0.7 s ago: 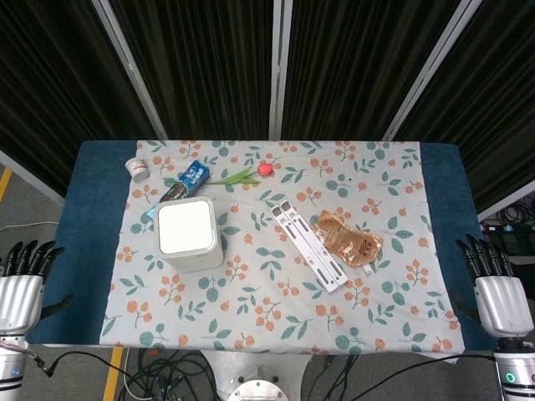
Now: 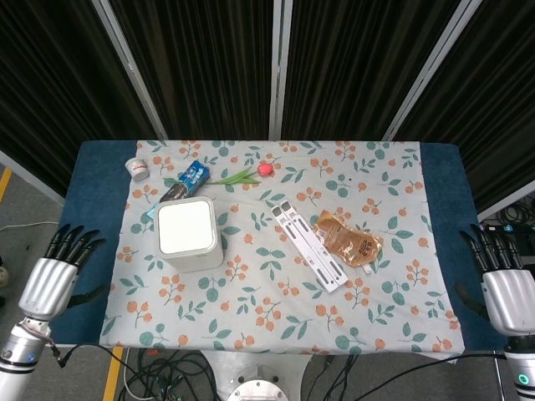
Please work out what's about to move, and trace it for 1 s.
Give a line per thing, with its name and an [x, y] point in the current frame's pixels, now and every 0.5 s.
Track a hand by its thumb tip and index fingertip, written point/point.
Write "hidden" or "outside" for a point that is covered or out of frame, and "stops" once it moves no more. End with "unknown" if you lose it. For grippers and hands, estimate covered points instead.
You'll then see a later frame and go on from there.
left hand: [105, 287]/[106, 240] [140, 284]/[151, 241] [172, 280]/[193, 241]

